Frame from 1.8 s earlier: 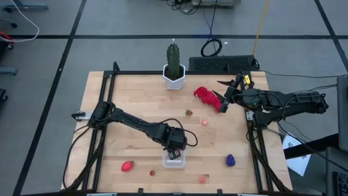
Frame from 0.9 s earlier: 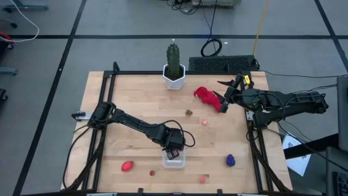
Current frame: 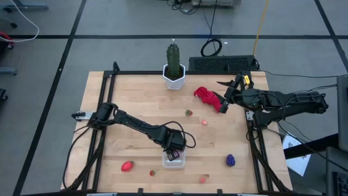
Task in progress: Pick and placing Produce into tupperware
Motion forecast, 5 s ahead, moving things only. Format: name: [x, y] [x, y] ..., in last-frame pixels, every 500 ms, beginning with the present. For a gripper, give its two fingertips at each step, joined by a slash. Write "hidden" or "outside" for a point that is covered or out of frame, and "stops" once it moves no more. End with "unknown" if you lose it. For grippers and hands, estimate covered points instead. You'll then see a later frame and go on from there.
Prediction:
robot's left gripper: [170, 142]/[172, 147] [170, 142]/[172, 148] [170, 142]/[172, 148] [170, 141]/[173, 149] [155, 133]/[160, 141] [140, 143]/[146, 149] [130, 157]/[135, 164] [124, 162]/[129, 170] [127, 164]/[131, 175] stops

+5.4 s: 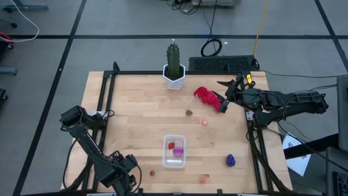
robot's left gripper: [125, 163]/[132, 176] [125, 163]/[131, 176] [123, 163]/[129, 176] [124, 162]/[130, 174] [125, 161]/[131, 173] [126, 161]/[131, 174] [126, 161]/[131, 174] [126, 162]/[131, 174] [127, 163]/[130, 172] [128, 162]/[132, 171] [130, 162]/[134, 169]

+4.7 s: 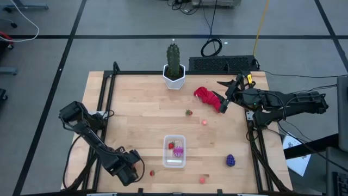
large red strawberry: [130, 165] [131, 164] [131, 163] [134, 161] [138, 160] hidden hidden hidden [171, 146] stops
robot's left gripper: [130, 162]/[134, 170] [130, 161]/[134, 169] [130, 160]/[134, 167] [133, 158]/[136, 165] [138, 157]/[141, 164] [148, 151]/[150, 159] [163, 141]/[165, 148] [172, 140]/[174, 148] [174, 140]/[176, 148] stops

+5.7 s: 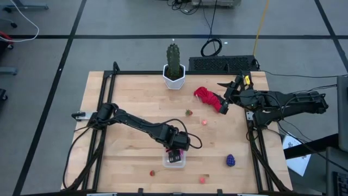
robot's left gripper: [174, 141]/[176, 152] [169, 138]/[172, 151] [150, 155]/[156, 167] [150, 158]/[160, 169] [149, 168]/[160, 178] [145, 164]/[155, 174] [145, 167]/[155, 177] [145, 167]/[155, 177] [143, 165]/[153, 175] [145, 166]/[155, 177] [146, 166]/[156, 177]

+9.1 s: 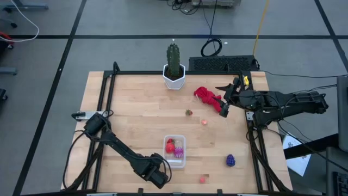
robot's left gripper: [148, 168]/[160, 177] [148, 168]/[159, 177] [149, 169]/[157, 176] [150, 170]/[156, 175] [152, 171]/[155, 174] [152, 171]/[155, 174] [151, 172]/[154, 174] [151, 173]/[154, 175] [150, 174]/[153, 177] [150, 174]/[153, 177] [149, 169]/[152, 171]

